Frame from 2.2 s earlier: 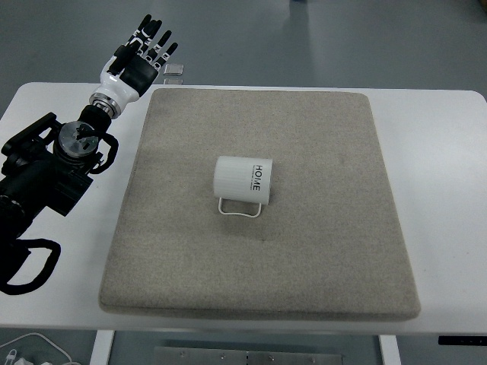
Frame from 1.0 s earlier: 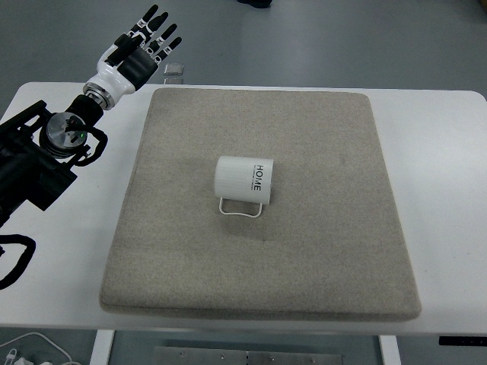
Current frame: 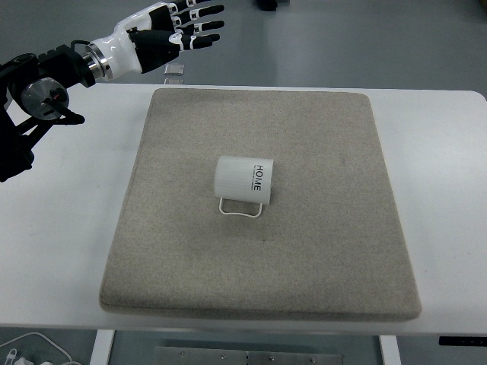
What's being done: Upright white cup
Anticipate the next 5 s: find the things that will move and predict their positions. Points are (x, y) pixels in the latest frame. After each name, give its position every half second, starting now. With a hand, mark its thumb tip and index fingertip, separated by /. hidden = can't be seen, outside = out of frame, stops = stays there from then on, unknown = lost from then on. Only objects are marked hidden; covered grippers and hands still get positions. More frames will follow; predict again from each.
white HOME mug: (243, 182) (243, 182) (243, 182) (243, 182) (245, 182) (251, 181) (243, 187) (237, 191) stops
black and white robot hand: (218, 37)/(212, 0) (215, 114)/(245, 58) (211, 172)/(257, 121) (213, 195)/(263, 153) (225, 202)/(277, 163) (229, 203)/(282, 165) (230, 200)/(282, 162) (228, 201)/(280, 163) (228, 205)/(279, 168) (229, 208)/(281, 171) (229, 211)/(278, 178)

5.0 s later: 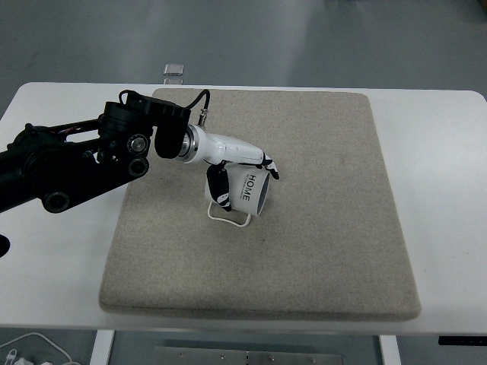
white HOME mug: (237, 191) (235, 190) (245, 169) (256, 142) (255, 104) (240, 82) (236, 88) (233, 100) (233, 116) (235, 128) (235, 132)
black and white robot hand: (229, 211)/(278, 178) (229, 209)/(274, 180) (242, 187)/(280, 152) (256, 159)/(288, 116) (254, 118)/(277, 69) (239, 94)/(253, 41) (234, 100)/(242, 46) (235, 112)/(236, 60) (236, 128)/(234, 80) (238, 139)/(237, 92) (238, 143)/(236, 97)

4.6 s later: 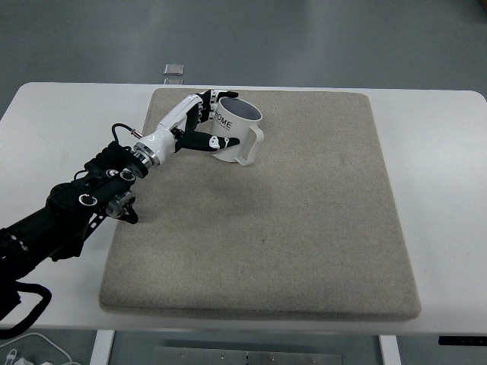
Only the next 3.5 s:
white HOME mug: (236, 130) (235, 132) (231, 129) (223, 130) (220, 133) stops
black and white robot hand: (239, 141)/(237, 94) (238, 143)/(236, 97) (233, 141)/(228, 89) (228, 136)/(219, 78) (218, 108)/(204, 48) (201, 69)/(177, 13) (172, 36)/(142, 2) (159, 38)/(135, 23)

